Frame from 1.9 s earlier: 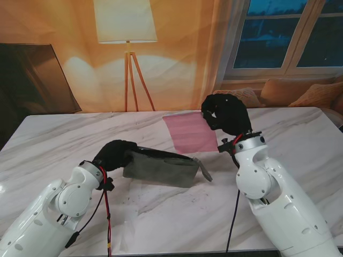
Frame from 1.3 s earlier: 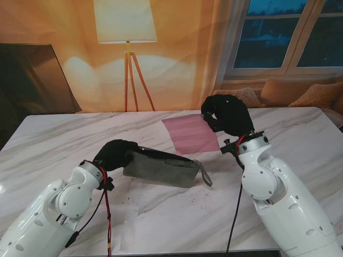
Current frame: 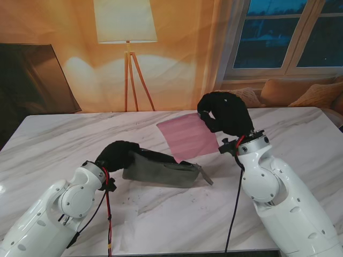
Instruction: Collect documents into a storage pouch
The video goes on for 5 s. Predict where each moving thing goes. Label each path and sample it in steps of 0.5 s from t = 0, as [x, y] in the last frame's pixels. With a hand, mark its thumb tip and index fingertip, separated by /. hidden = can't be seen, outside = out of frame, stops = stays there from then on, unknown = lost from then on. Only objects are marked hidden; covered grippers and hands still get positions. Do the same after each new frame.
pink document sleeve: [189, 137] [187, 140] [188, 138] [189, 135] [188, 138] [185, 146] [181, 149] [177, 151] [176, 151] [173, 153] [173, 150]
right robot hand: [201, 115]/[198, 111] [199, 116]/[196, 113] [199, 116]/[197, 112] [200, 113]/[198, 110] [199, 116]/[197, 113] [194, 124]/[191, 121] [185, 129]/[182, 127] [178, 133]/[175, 131] [178, 133]/[174, 131] [173, 132]/[170, 130] [171, 129]/[170, 126]

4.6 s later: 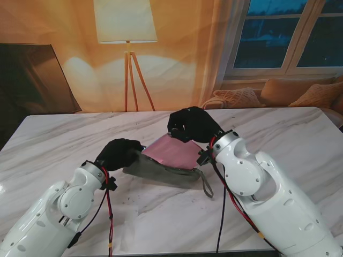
pink document sleeve: [172, 153] [173, 149] [175, 146] [172, 150] [168, 155] [168, 155] [171, 153] [171, 151] [171, 153] [167, 155] [164, 157]
right robot hand: [171, 132]/[169, 130] [171, 128]/[171, 125] [171, 127]/[173, 122] [165, 132]/[168, 127] [157, 139]/[160, 133] [163, 142]/[162, 133] [171, 147]/[170, 132] [173, 146]/[171, 132] [173, 147]/[169, 134] [169, 150]/[166, 135] [165, 151]/[163, 136]

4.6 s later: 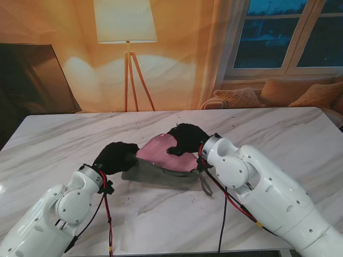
pink document sleeve: [166, 155] [164, 157] [163, 158] [166, 155] [170, 154] [169, 155] [167, 153] [167, 153] [170, 153] [172, 155] [172, 158]
grey zippered pouch: [161, 171] [160, 172] [161, 171] [166, 168] stops
left robot hand: [136, 159]/[140, 151] [134, 161]/[138, 152] [134, 162]/[136, 152] [138, 159]/[140, 148] [142, 159]/[143, 147] [142, 160]/[143, 148] [142, 160]/[143, 148] [143, 160]/[143, 148] [143, 159]/[144, 150] [143, 159]/[147, 152] [141, 161]/[147, 153]
right robot hand: [168, 151]/[166, 136] [164, 150]/[162, 137] [162, 150]/[160, 138] [166, 148]/[165, 138] [171, 149]/[168, 136] [168, 148]/[166, 136] [165, 146]/[162, 133] [167, 144]/[164, 134] [170, 141]/[166, 133] [170, 143]/[165, 136] [172, 146]/[167, 138]

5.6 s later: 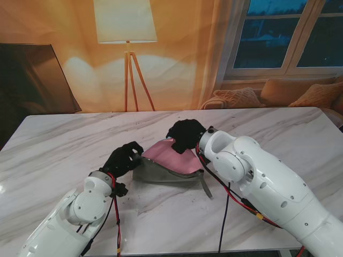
pink document sleeve: [171, 159] [169, 156] [167, 149] [166, 150] [167, 151] [171, 151] [172, 153] [174, 152] [173, 157] stops
right robot hand: [173, 146]/[167, 138] [167, 150]/[166, 135] [175, 152]/[175, 133] [178, 152]/[176, 135] [179, 146]/[175, 134] [182, 142]/[176, 133] [182, 144]/[175, 135] [183, 145]/[177, 134] [176, 155]/[173, 142] [174, 157]/[173, 143] [176, 151]/[174, 144]

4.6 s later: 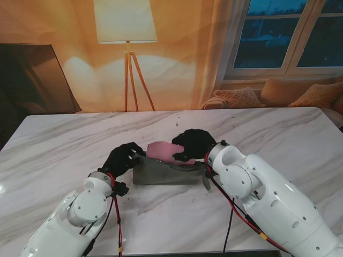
pink document sleeve: [171, 158] [171, 159] [170, 163] stops
right robot hand: [174, 156]/[173, 142] [176, 150]/[175, 145] [175, 156]/[173, 151] [175, 159]/[173, 153] [178, 155]/[176, 149] [180, 150]/[179, 147] [179, 156]/[177, 153] [180, 156]/[177, 154] [179, 155]/[175, 153] [177, 158]/[174, 155] [178, 160]/[175, 156]

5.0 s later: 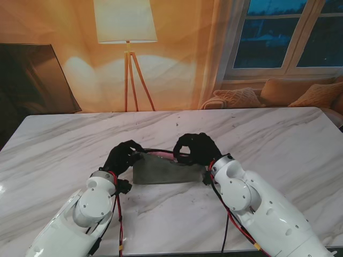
right robot hand: [178, 160]/[175, 156] [174, 167]/[170, 160] [178, 161]/[174, 154] [193, 152]/[187, 142] [199, 158]/[194, 147] [204, 164]/[199, 152] [203, 167]/[197, 154] [204, 169]/[198, 155] [203, 171]/[196, 157] [203, 172]/[200, 153] [198, 171]/[199, 153]

